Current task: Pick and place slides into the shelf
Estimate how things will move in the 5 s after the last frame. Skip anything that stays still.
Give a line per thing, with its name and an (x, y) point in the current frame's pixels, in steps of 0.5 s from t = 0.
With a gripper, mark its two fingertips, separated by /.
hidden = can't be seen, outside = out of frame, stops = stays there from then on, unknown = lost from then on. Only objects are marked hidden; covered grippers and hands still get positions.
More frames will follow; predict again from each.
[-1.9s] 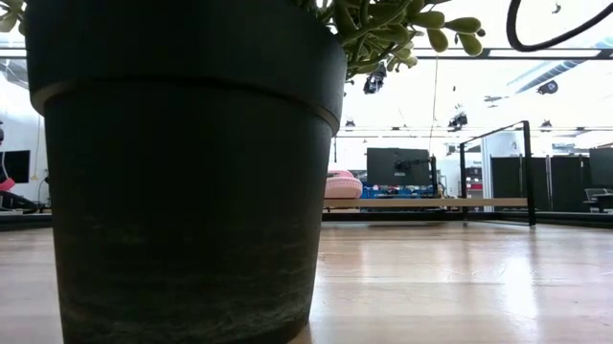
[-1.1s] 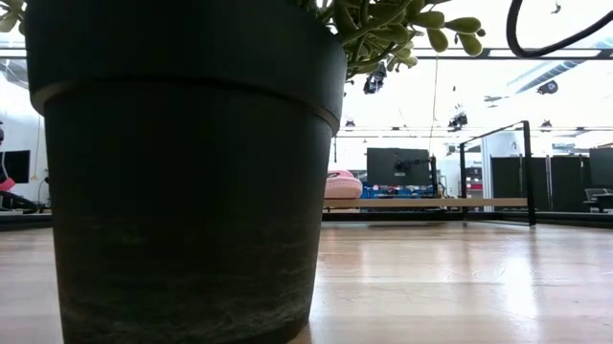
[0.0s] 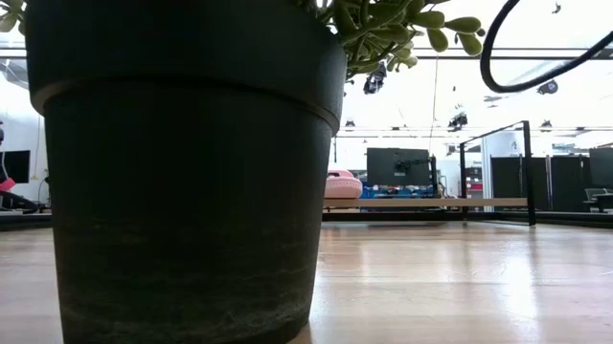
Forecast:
pink slide sandal: hidden hidden (586, 27) (571, 10) hidden hidden hidden hidden hidden hidden hidden
robot's left gripper: (279, 27)/outside (281, 27)/outside (284, 24)/outside (310, 53)/(319, 10) (360, 41)/outside outside (392, 1)/outside outside outside outside outside

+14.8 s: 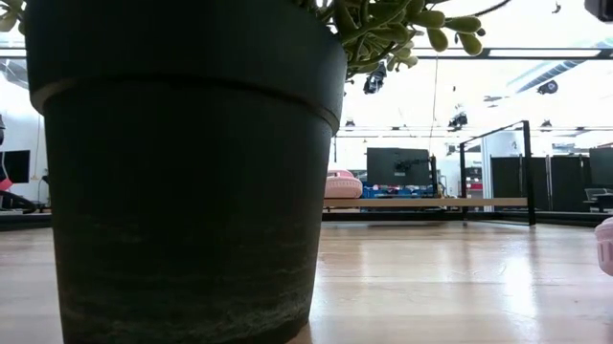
pink slide sandal: (609, 246) (609, 246) (610, 246) (610, 221) (608, 156) (607, 90) (594, 58) (580, 27) (559, 2) (511, 4) (495, 8)
robot's left gripper: outside outside outside outside outside outside (318, 1)/outside outside outside outside outside

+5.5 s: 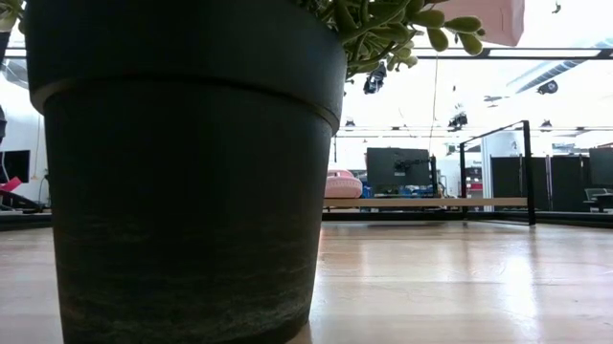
pink slide sandal: (478, 11) (471, 12) (465, 13) (462, 21) (475, 10) (477, 7) (471, 4) (459, 17) (435, 38) (413, 64) (405, 90)
robot's left gripper: outside outside outside outside outside outside outside outside (437, 21)/(438, 16) (416, 47)/(417, 44) (420, 77)/(421, 73)

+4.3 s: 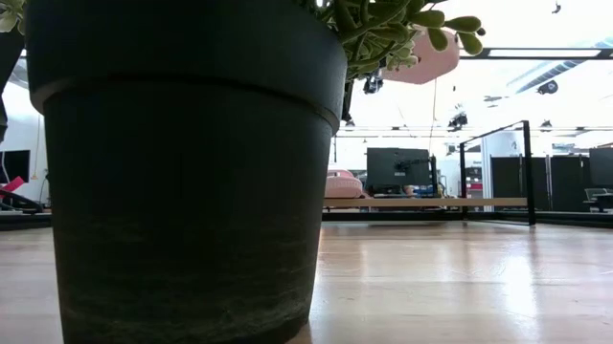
pink slide sandal: (417, 54) (408, 79) (399, 105) (396, 123) (389, 129) (386, 139) (386, 149) (382, 157) (380, 163) (382, 169) (386, 174)
robot's left gripper: (423, 41)/(424, 37) (415, 70)/(416, 67) (417, 91)/(418, 88) (411, 110)/(411, 107) (403, 119)/(404, 115) (401, 125)/(402, 122) (402, 132)/(403, 129) (396, 142)/(397, 139) (391, 151)/(392, 149) (387, 158)/(390, 147) (386, 168)/(393, 148)

